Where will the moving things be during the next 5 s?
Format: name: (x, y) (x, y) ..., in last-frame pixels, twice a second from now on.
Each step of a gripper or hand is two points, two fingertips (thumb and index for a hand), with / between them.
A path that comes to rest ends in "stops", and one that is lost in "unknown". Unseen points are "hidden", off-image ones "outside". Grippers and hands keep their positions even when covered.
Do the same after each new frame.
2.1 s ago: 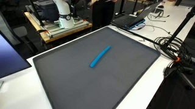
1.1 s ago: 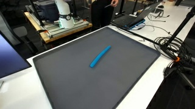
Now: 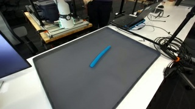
white dough scraper: hidden hidden hidden hidden (102, 0) (105, 2) (106, 4) (110, 7) (108, 12) (107, 15) (105, 17)
human hand on the right: outside outside outside outside (118, 10)/(119, 12) (118, 10)/(119, 11) (118, 9)/(118, 11) outside outside (112, 6)/(113, 8) (112, 7)/(113, 8)
gripper: outside outside outside outside outside (101, 2)/(102, 2) (102, 2)/(102, 2) (108, 9)/(108, 9) (108, 13)/(109, 13) (103, 18)/(103, 18) (102, 19)/(102, 19)

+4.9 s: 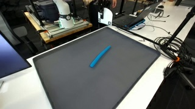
white dough scraper: (105, 17) (105, 17) (105, 17) (107, 18) (109, 24) (109, 33) (108, 38) (107, 41) (107, 44) (107, 45) (107, 46)
gripper: (102, 19)/(102, 19) (102, 19)/(102, 19) (102, 19)/(102, 19) (104, 19)/(104, 19) (106, 26)/(107, 26) (106, 35)/(107, 34) (105, 39)/(105, 39) (105, 42)/(105, 42) (104, 44)/(105, 44) (104, 45)/(105, 45) (105, 46)/(105, 46)

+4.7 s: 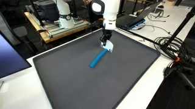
white dough scraper: (107, 46) (107, 46) (109, 45) (110, 42) (107, 40) (104, 41) (103, 44) (103, 46) (104, 48) (104, 49) (105, 48)
gripper: (104, 46)/(105, 46) (105, 46)/(105, 46) (107, 45)/(107, 45) (108, 43)/(108, 43) (105, 40)/(105, 40) (101, 42)/(102, 42) (101, 45)/(101, 44) (101, 47)/(101, 47) (101, 48)/(101, 48) stops

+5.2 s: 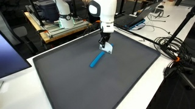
blue dough piece: (101, 54) (101, 54) (101, 54) (101, 54) (101, 54) hidden hidden hidden hidden hidden (105, 52)
white dough scraper: (106, 48) (105, 46) (105, 44) (100, 46) (100, 48) (100, 51) (101, 52) (101, 53) (101, 52) (101, 50) (101, 48)
gripper: (103, 48)/(104, 48) (104, 47)/(105, 47) (102, 45)/(102, 45) (97, 46)/(98, 46) (97, 48)/(97, 48) (97, 51)/(97, 51) (98, 52)/(98, 52) (98, 53)/(98, 53) (100, 52)/(100, 52) (100, 52)/(101, 51) (98, 48)/(98, 48)

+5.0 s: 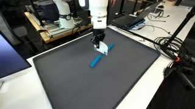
white dough scraper: (101, 48) (99, 48) (97, 47) (96, 52) (96, 54) (96, 56) (96, 58) (97, 58) (99, 57) (100, 49) (100, 37)
gripper: (98, 48)/(98, 48) (94, 48)/(94, 47) (94, 48)/(94, 48) (92, 52)/(93, 52) (93, 55)/(93, 55) (93, 56)/(93, 56) (93, 57)/(93, 57) (94, 57)/(94, 57) (97, 56)/(97, 56) (96, 56)/(96, 56) (92, 46)/(93, 45)

